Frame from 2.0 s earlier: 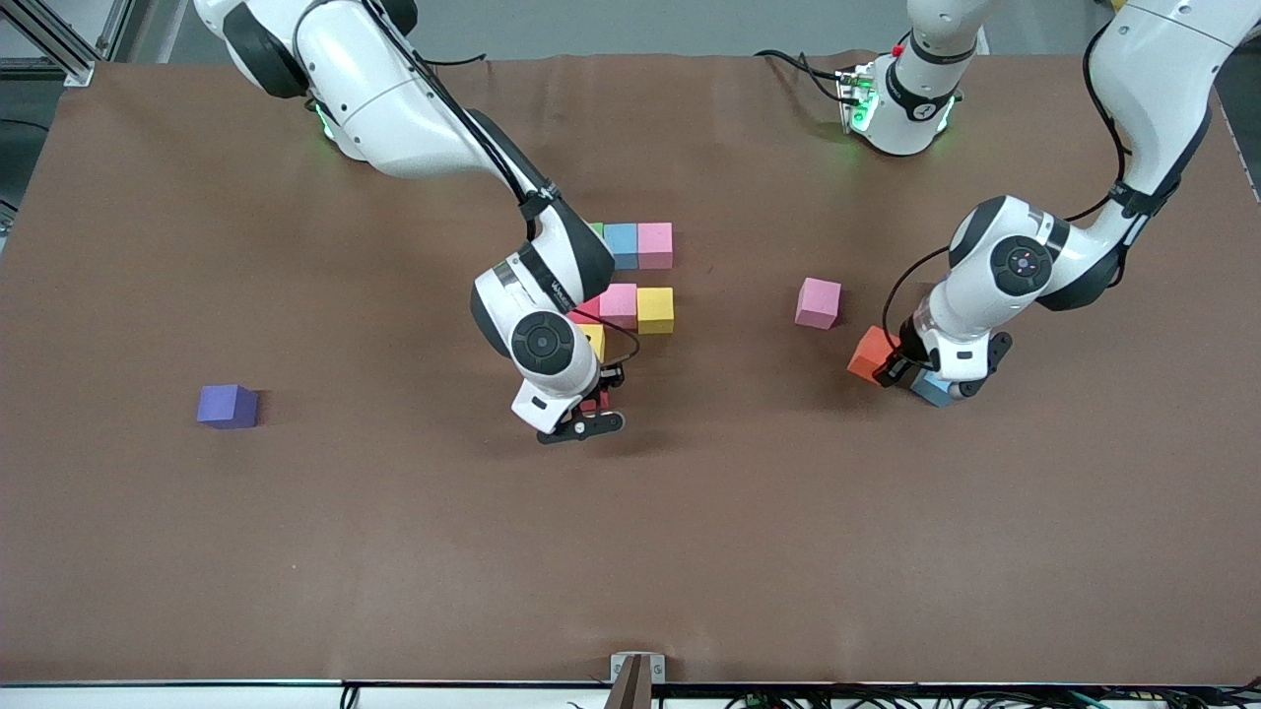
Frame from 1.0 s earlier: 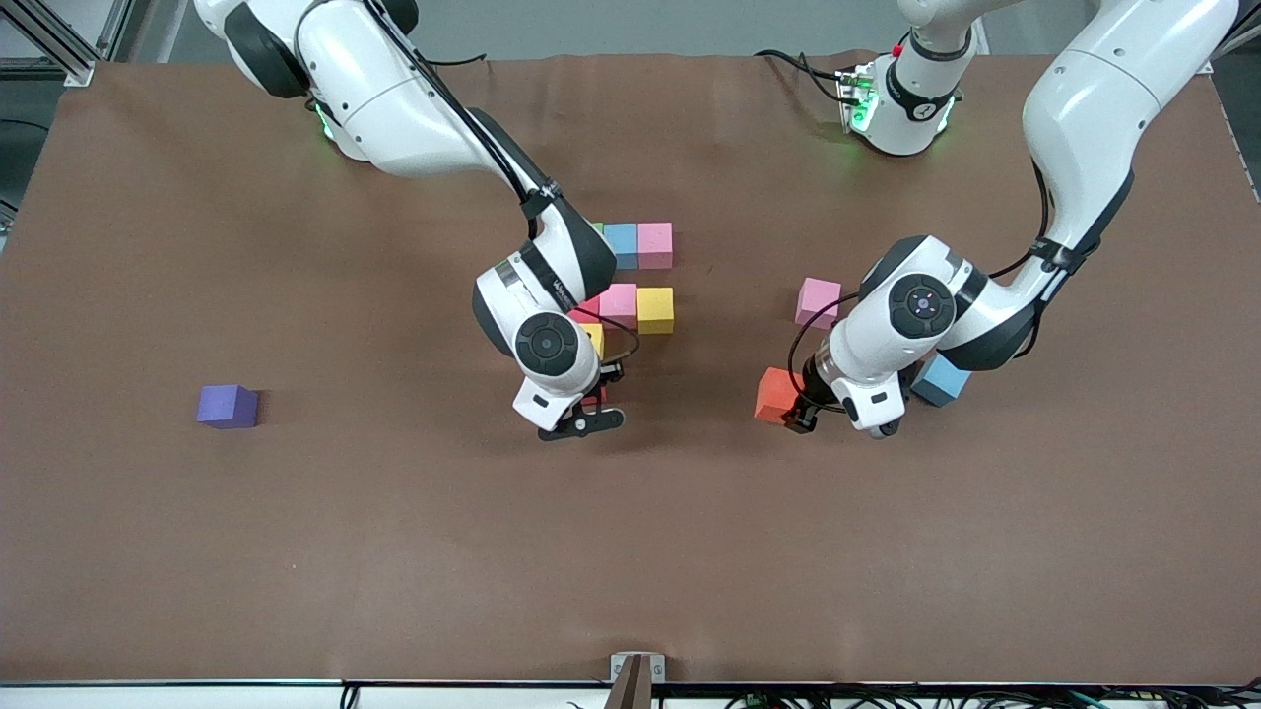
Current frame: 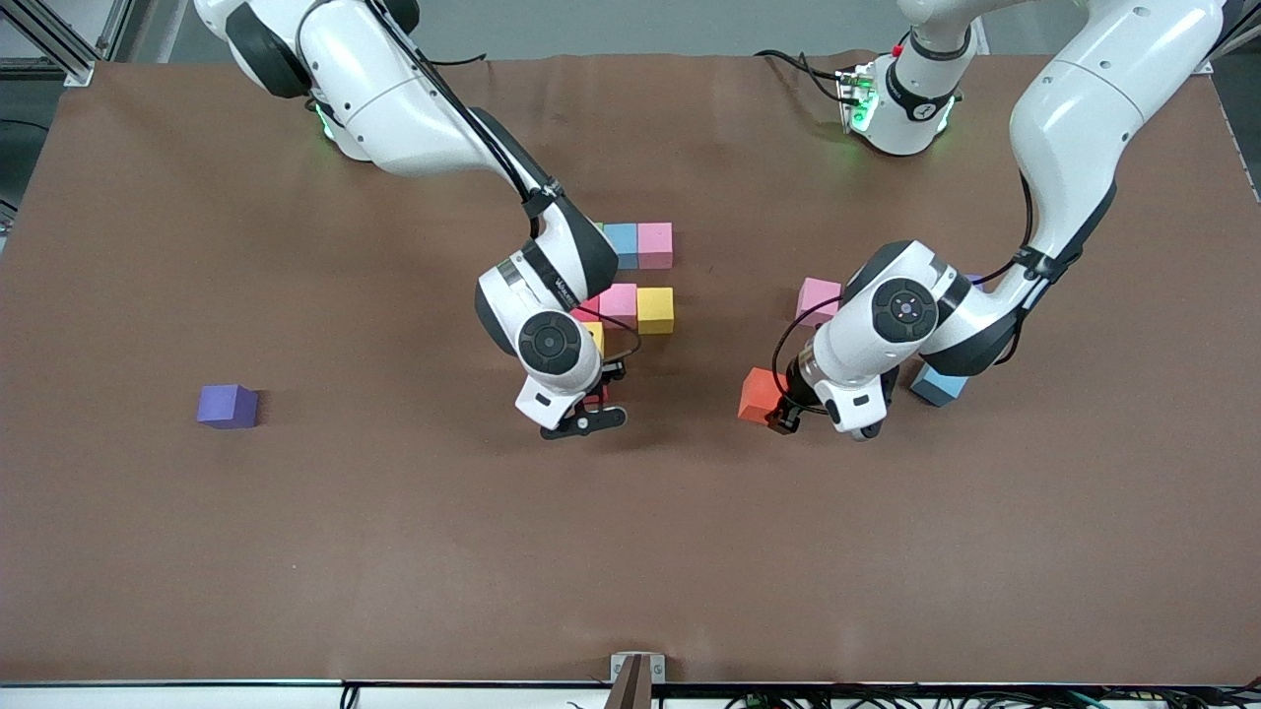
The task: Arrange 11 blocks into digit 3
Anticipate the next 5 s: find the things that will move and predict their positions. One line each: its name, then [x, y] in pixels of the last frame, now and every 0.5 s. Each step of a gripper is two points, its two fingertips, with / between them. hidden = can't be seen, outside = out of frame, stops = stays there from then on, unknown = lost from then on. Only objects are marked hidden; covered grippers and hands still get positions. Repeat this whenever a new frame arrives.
orange block: [761, 398] [744, 391] [700, 376] [649, 380] [635, 374] [627, 374] [628, 375] [625, 378] stops
robot's left gripper: [772, 420]/[783, 392] [756, 414]/[768, 386] [715, 396]/[720, 366] [664, 396]/[665, 366] [649, 392]/[651, 362] [641, 392]/[645, 363] [641, 395]/[647, 366] [638, 397]/[644, 368] [631, 400]/[637, 371] [626, 403]/[636, 363] [635, 414]/[647, 364]
robot's right gripper: [568, 386]/[604, 378] [560, 387]/[611, 379] [528, 403]/[584, 401] [350, 436]/[409, 454] [163, 430]/[224, 452] [145, 432]/[208, 452] [58, 394]/[128, 410] [74, 369]/[144, 382] [68, 363]/[138, 376] [72, 363]/[143, 376] [73, 359]/[144, 368]

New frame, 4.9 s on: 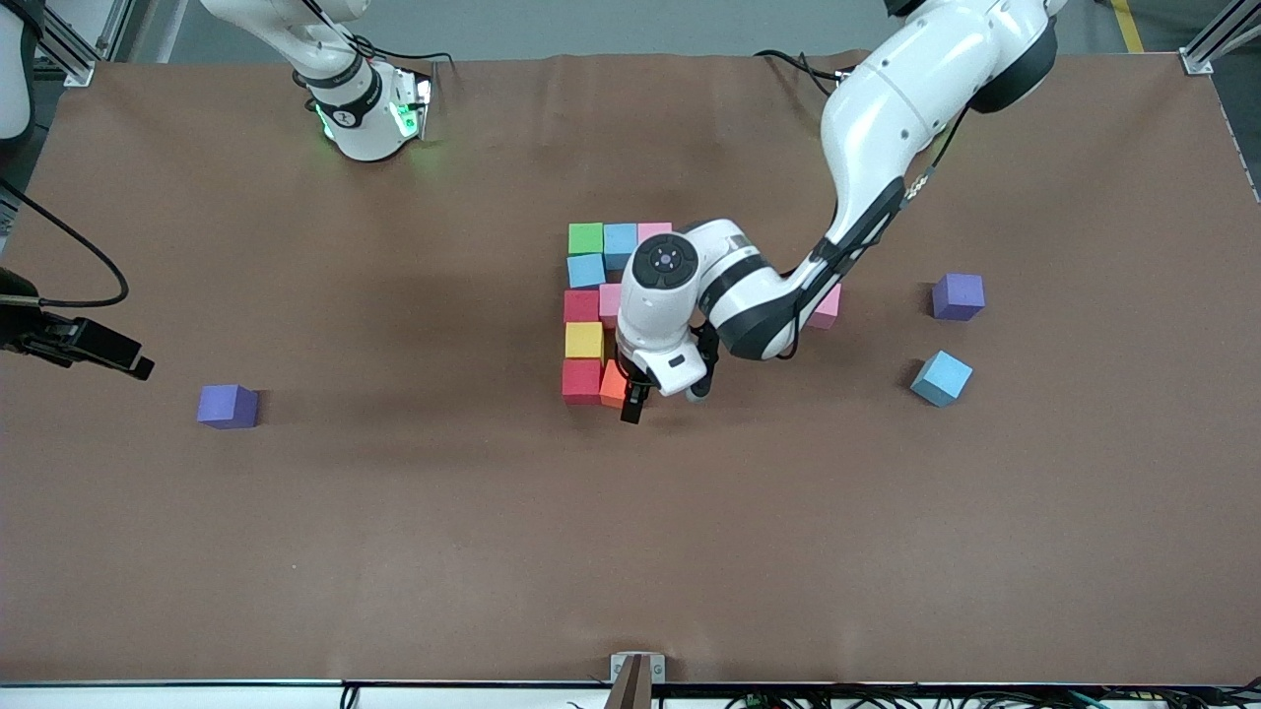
pink block: [818, 303] hidden [818, 303] [818, 303] [818, 303] [818, 303] [818, 300] [816, 306] [786, 356] [711, 387] [682, 396]
robot's left gripper: [631, 414]/[642, 366] [706, 413]/[716, 359] [821, 393]/[838, 341] [852, 360]/[870, 314] [846, 336]/[856, 288] [831, 327]/[839, 281] [819, 317]/[829, 274] [818, 316]/[824, 290] [789, 366]/[795, 339] [713, 400]/[717, 370] [685, 408]/[685, 379]
robot's right gripper: [76, 361]/[147, 372] [58, 348]/[132, 352] [58, 350]/[133, 355] [46, 345]/[124, 349] [24, 327]/[107, 331] [18, 319]/[102, 324] [24, 320]/[109, 322] [27, 314]/[110, 316] [28, 312]/[112, 314] [17, 302]/[102, 304] [16, 302]/[102, 304]

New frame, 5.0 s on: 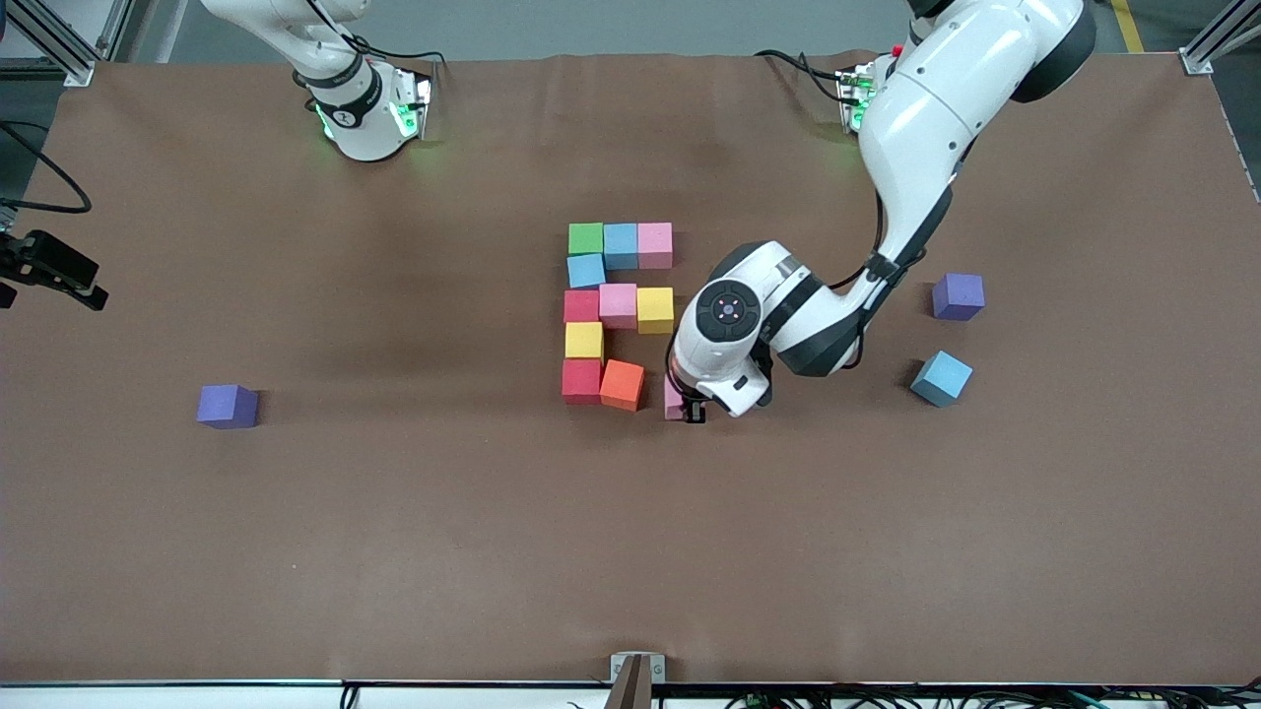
pink block: [682, 396] [668, 390] [662, 384] stops
robot's left gripper: [686, 408]/[685, 379] [672, 403]/[669, 374] [666, 397]/[663, 368] [657, 389]/[656, 361] [657, 392]/[656, 359] [655, 411]/[661, 360] [720, 395]/[749, 341] [839, 375]/[898, 335] [932, 310]/[1010, 280] [1028, 275]/[1116, 264] [1045, 258]/[1134, 254]

